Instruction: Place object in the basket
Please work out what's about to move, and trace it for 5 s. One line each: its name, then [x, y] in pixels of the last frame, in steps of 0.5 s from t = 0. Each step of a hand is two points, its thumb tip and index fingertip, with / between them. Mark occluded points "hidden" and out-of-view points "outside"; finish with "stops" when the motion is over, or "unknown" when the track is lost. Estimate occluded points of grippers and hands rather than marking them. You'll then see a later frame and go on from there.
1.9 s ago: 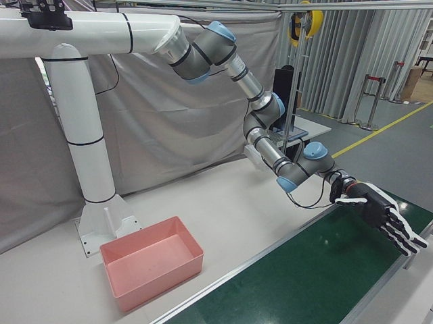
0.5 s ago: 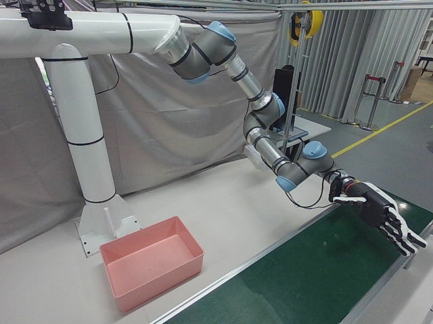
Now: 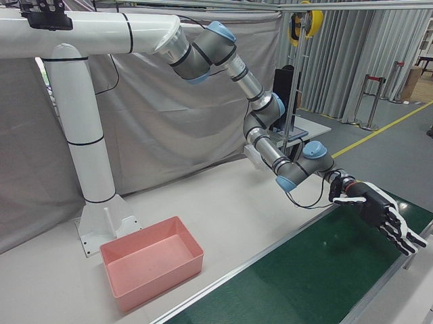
plastic drink bottle with yellow cap: hidden hidden hidden hidden hidden hidden hidden hidden hidden [184, 323] [203, 323]
five-fingered robot hand: [334, 200]/[426, 246] [333, 203]/[426, 248] [332, 206]/[426, 250] [332, 208]/[427, 253] [331, 210]/[429, 255] [330, 212]/[431, 259] [326, 215]/[429, 266] [321, 220]/[425, 276] [315, 226]/[420, 286] [311, 230]/[416, 294] [307, 231]/[413, 297]

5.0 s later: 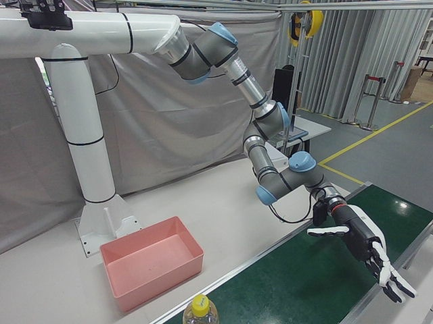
plastic drink bottle with yellow cap: [202, 323] [215, 320] [235, 305] [252, 295] [264, 288] [276, 279] [288, 271] [297, 264] [302, 258] [257, 250] [213, 242]
five-fingered robot hand: [308, 231]/[414, 296] [298, 236]/[401, 308] [280, 246]/[376, 319] [272, 249]/[366, 323] [273, 246]/[368, 323] [274, 244]/[366, 323] [274, 244]/[356, 315] [273, 243]/[329, 290] [268, 243]/[299, 266] [231, 237]/[250, 258] [193, 232]/[200, 251]

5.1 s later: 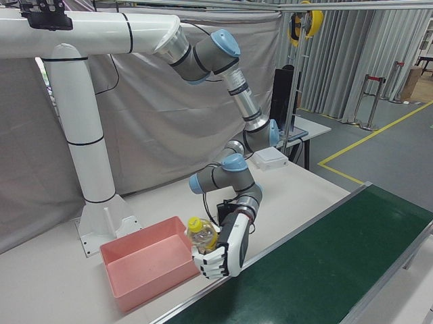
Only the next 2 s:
plastic drink bottle with yellow cap: [206, 241] [184, 239] [162, 236] [146, 235] [144, 236]
five-fingered robot hand: [187, 231]/[193, 250] [172, 222]/[170, 247] [157, 214]/[148, 244] [144, 206]/[128, 244] [140, 201]/[118, 253]

